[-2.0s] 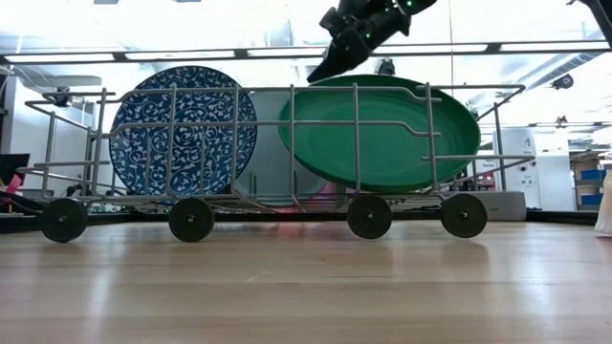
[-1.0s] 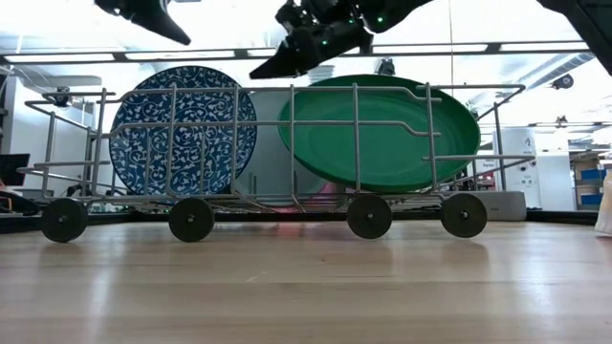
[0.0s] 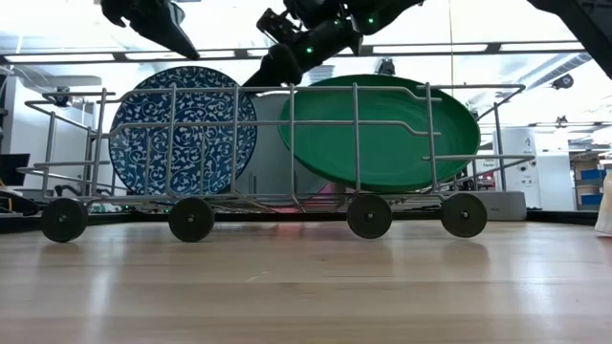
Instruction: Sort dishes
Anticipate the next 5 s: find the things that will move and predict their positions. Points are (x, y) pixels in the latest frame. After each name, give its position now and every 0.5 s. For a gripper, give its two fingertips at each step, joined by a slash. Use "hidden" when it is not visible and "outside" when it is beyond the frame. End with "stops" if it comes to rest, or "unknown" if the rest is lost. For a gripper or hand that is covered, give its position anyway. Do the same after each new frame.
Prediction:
robot's left gripper: (200, 59)/(200, 59) (198, 50)/(198, 50) (195, 44)/(195, 44) (207, 27)/(207, 27) outside outside (118, 6)/(118, 6) (144, 35)/(144, 35) (144, 32)/(144, 32) (131, 48)/(131, 48) (115, 77)/(115, 77)
robot's right gripper: (238, 92)/(238, 92) (242, 87)/(242, 87) (286, 79)/(286, 79) (334, 59)/(334, 59) (341, 14)/(341, 14) (395, 20)/(395, 20) (430, 29)/(430, 29) (462, 50)/(462, 50) (499, 59)/(499, 59) stops

